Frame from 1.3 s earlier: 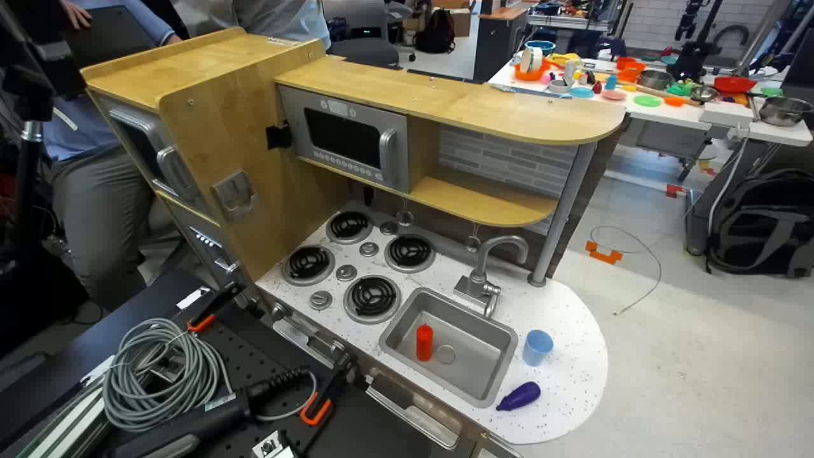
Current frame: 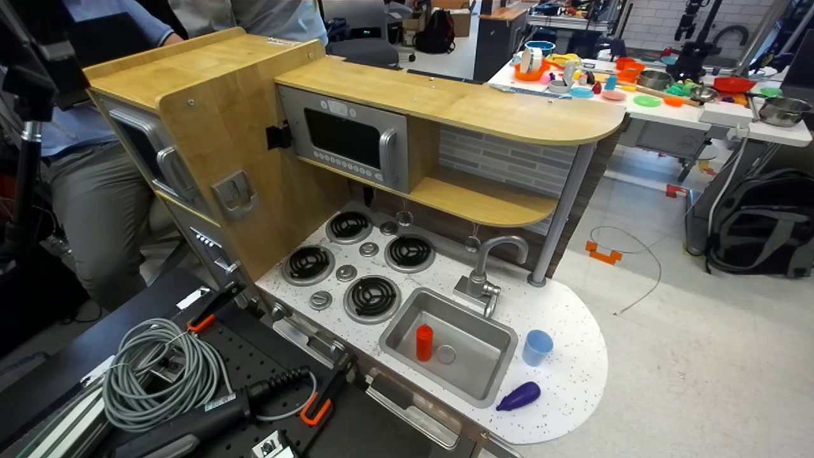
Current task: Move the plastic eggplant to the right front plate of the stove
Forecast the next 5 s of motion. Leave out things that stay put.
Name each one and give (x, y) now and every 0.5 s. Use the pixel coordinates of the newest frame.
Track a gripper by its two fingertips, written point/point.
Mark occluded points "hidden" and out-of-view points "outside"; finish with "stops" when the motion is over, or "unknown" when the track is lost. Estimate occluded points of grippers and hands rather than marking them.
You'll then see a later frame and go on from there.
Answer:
gripper: (75, 89)/(21, 65) (234, 77)/(179, 48) (445, 130)/(390, 99) (527, 229)/(480, 197) (561, 311)/(518, 273) (567, 371)/(528, 329) (565, 411)/(527, 365) (556, 424)/(522, 378) (551, 430)/(518, 385) (546, 431)/(514, 387) (543, 430)/(512, 388)

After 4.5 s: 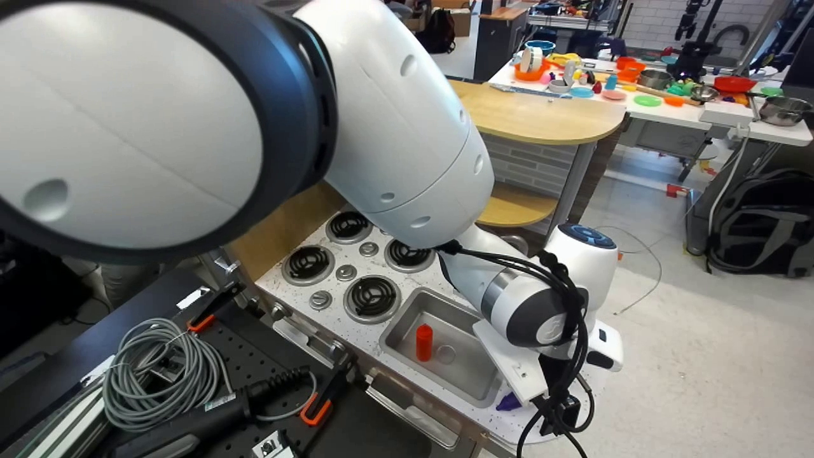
purple plastic eggplant: (519, 397) (519, 397) (520, 396) (512, 387) (492, 364) (455, 333) (412, 311) (382, 299) (376, 296) stops
gripper: (546, 431)/(514, 387) (542, 429)/(512, 388) (534, 409)/(521, 392) (530, 397)/(518, 383) (507, 374)/(492, 362) (474, 335)/(458, 326) (421, 310)/(406, 304) (390, 296)/(376, 292) (387, 291)/(372, 290) (381, 293)/(367, 294) (381, 294)/(367, 296)

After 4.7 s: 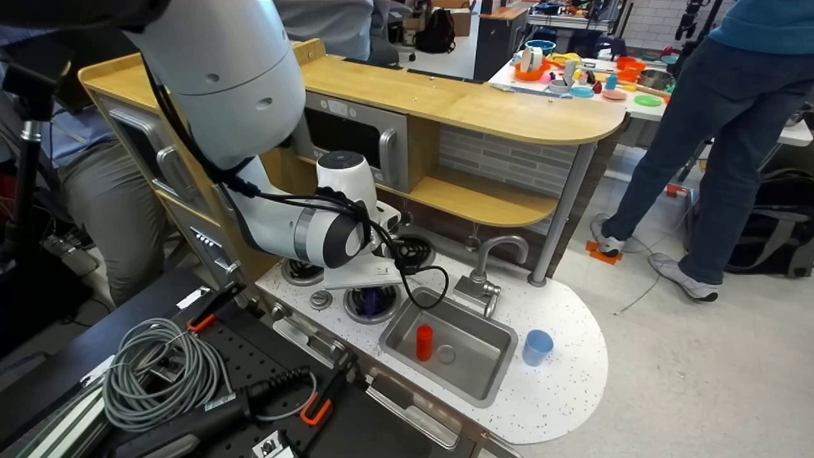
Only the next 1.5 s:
gripper: (380, 293)/(366, 294) (383, 293)/(368, 296) (403, 284)/(368, 291) (440, 301)/(398, 301)

